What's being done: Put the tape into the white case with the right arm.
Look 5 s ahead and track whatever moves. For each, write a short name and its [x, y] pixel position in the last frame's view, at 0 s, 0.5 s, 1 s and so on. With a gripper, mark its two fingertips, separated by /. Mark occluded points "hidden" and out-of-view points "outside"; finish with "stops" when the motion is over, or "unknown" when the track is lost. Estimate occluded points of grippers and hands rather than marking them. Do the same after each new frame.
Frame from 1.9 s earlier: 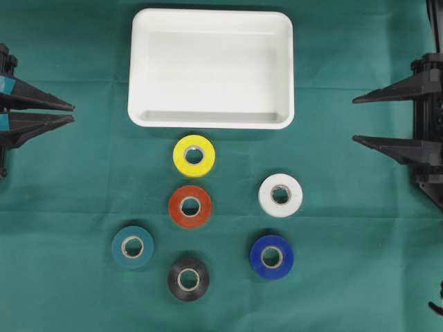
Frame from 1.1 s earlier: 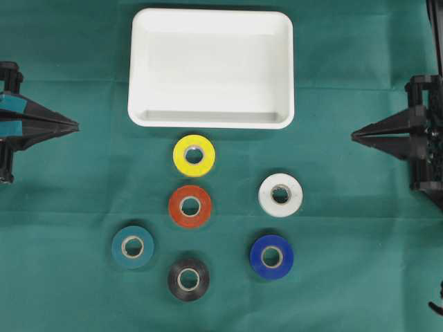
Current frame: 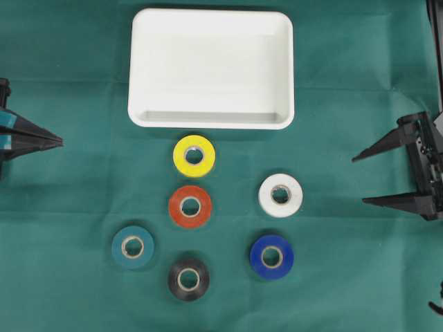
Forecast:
red tape roll: [190, 207] [190, 207] [190, 207] [190, 207] [190, 207] [190, 207] [190, 207] [190, 207] [190, 206] [188, 198] [186, 190]
right gripper: [352, 160]/[362, 201] [347, 169]/[358, 206] [294, 183]/[306, 220] [242, 197]/[254, 234] [214, 201]/[226, 237] [204, 198]/[215, 233] [194, 195]/[203, 230] [191, 198]/[197, 224] [192, 205]/[195, 216] [191, 197]/[194, 208] [189, 190]/[192, 200]

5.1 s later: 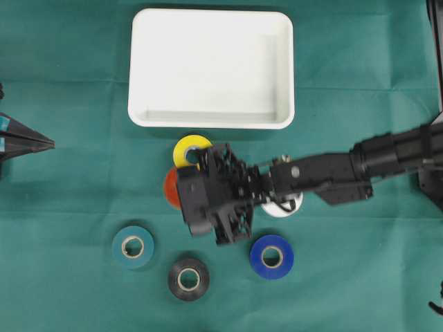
red tape roll: [186, 188] [189, 124] [202, 96] [236, 90] [245, 87] [247, 93] stops
right gripper: [189, 188]/[192, 199] [193, 124]/[194, 135] [206, 95]/[206, 106] [238, 91]/[238, 102] [246, 90]/[244, 105] [250, 78]/[246, 116] [288, 84]/[284, 125] [327, 99]/[324, 137] [338, 127]/[339, 166] [330, 147]/[335, 185] [290, 155]/[297, 192]

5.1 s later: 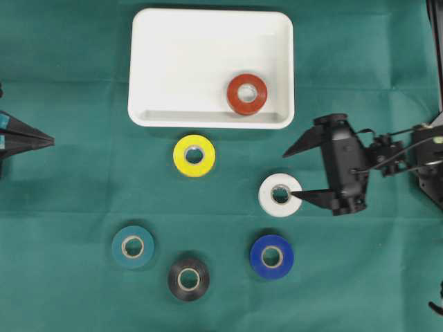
white tape roll: [280, 195] [280, 195] [280, 195] [280, 193] [274, 191] [254, 193] [220, 194] [201, 158] [201, 118] [204, 93] [201, 95]
right gripper: [282, 156]/[290, 194] [272, 159]/[280, 195] [273, 156]/[281, 194] [271, 165]/[276, 188] [266, 169]/[270, 185] [248, 168]/[252, 186] [216, 170]/[219, 187] [198, 134]/[199, 150] [200, 94]/[199, 109] [204, 70]/[201, 84] [206, 60]/[202, 95]

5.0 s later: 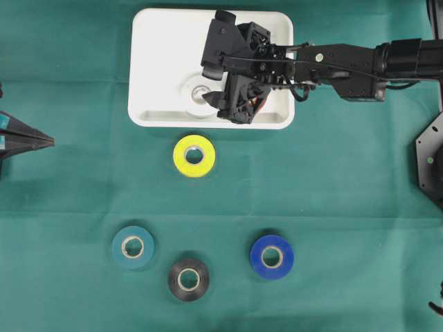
right gripper: [206, 59]/[202, 95] [241, 70]/[236, 108] [266, 96]/[264, 133] [291, 122]/[292, 157] [300, 142]/[304, 177] [261, 143]/[265, 179] [223, 145]/[227, 182] [211, 145]/[216, 181] [199, 144]/[205, 181] [188, 144]/[195, 179] [193, 157]/[196, 169]

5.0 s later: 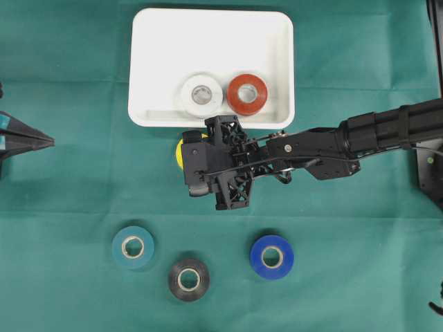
yellow tape roll: [197, 154] [190, 154] [182, 154] [159, 148] [162, 95] [170, 54] [170, 52] [167, 60] stops
right gripper: [193, 157]/[196, 169] [190, 157]/[193, 169] [183, 157]/[186, 169] [161, 152]/[164, 164] [164, 98]/[165, 110] [169, 58]/[165, 73] [168, 46]/[162, 70] [167, 40]/[160, 75] [161, 90]/[160, 129] [155, 132]/[158, 170] [177, 127]/[180, 165]

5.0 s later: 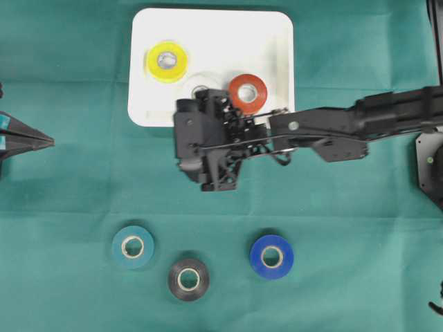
right gripper: [173, 127]/[176, 165] [238, 129]/[239, 166] [299, 133]/[301, 169] [322, 136]/[324, 171] [327, 175]/[337, 210] [316, 194]/[329, 228] [269, 223]/[284, 256] [254, 230]/[269, 262] [255, 226]/[269, 260] [258, 232]/[268, 254] [259, 235]/[264, 249]

